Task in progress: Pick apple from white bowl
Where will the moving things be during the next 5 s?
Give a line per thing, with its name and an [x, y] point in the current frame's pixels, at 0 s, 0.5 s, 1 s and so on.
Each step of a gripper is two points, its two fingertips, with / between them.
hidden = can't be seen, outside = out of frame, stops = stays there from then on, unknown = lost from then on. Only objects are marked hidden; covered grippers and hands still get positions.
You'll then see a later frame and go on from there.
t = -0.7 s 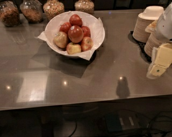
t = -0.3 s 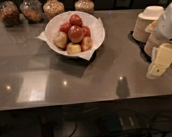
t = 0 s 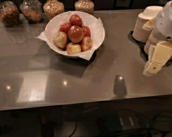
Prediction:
robot gripper with yellow fingers: [147, 74]/[143, 28] [134, 66]/[135, 23] [119, 58]/[125, 19] [104, 51]/[114, 17] [92, 48]/[102, 17] [83, 46]/[95, 18] [78, 45]/[90, 18] [74, 45]/[87, 20] [72, 46]/[85, 22] [71, 47]/[83, 23] [69, 46]/[81, 23]

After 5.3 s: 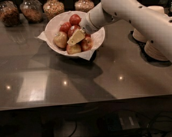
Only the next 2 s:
red apple with sticker: [76, 34] [76, 34] [76, 34] [79, 32] [81, 25]
robot gripper with yellow fingers: [69, 44]/[80, 24] [70, 42]/[80, 25] [71, 42]/[80, 26] [75, 40]/[83, 24] [78, 35]/[85, 17]

